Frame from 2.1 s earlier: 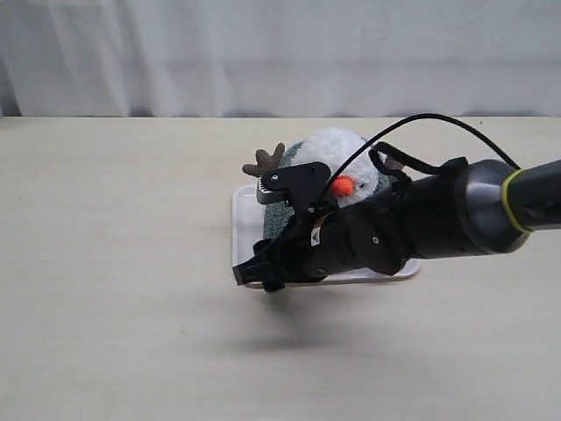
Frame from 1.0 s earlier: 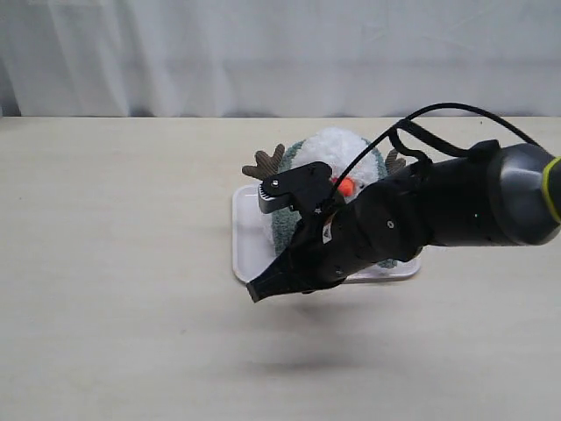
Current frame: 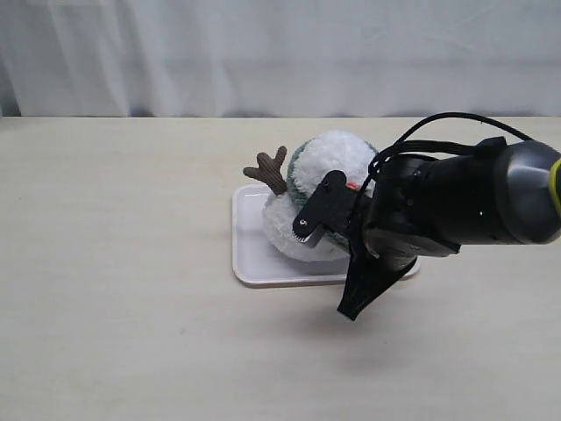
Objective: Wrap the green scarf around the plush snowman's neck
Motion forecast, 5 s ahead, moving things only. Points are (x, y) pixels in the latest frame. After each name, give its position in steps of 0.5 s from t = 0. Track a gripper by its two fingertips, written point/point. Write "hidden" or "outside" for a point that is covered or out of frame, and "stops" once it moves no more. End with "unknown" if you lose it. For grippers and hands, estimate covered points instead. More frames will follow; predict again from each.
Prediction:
green scarf: (342, 203) (334, 211) (327, 217) stops
robot's right gripper: (374, 264)/(376, 261) (378, 266)/(382, 259) (375, 295)/(404, 256) (346, 236)/(385, 202) (288, 156)/(298, 150) (353, 122)/(356, 120) (400, 205)/(440, 187) (364, 251)/(398, 234) (371, 245)/(405, 233) (377, 255)/(395, 249) (396, 263)/(399, 261)

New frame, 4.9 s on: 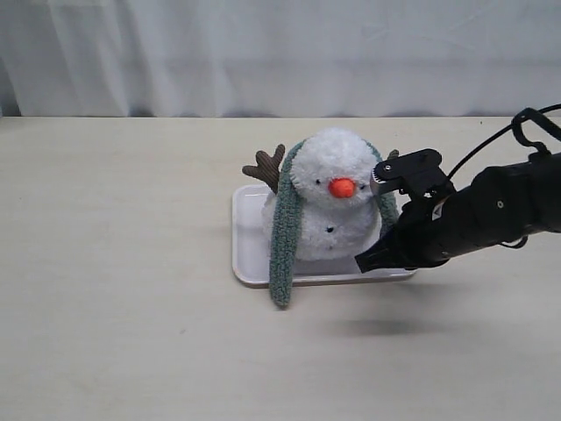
robot's right gripper: (390, 254)/(393, 253) (404, 281)/(407, 280) (405, 292)/(408, 291) (404, 301)/(407, 300) (397, 266)/(410, 263) (365, 282)/(402, 270) (351, 272)/(401, 255) (364, 220)/(420, 205) (369, 174)/(429, 163) (295, 190)/(343, 162) (309, 117)/(362, 83)

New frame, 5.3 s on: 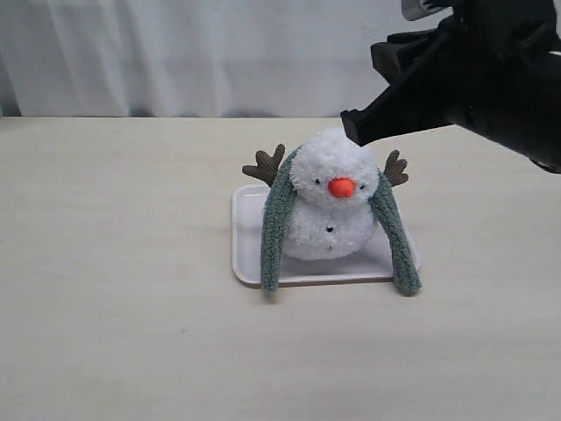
robot's right gripper: (373, 55)/(382, 50) (407, 17)/(412, 14) outside (427, 25)/(432, 22) (442, 139)/(445, 132) (451, 233)/(452, 227) (475, 277)/(477, 272) (536, 285)/(538, 281) outside outside outside

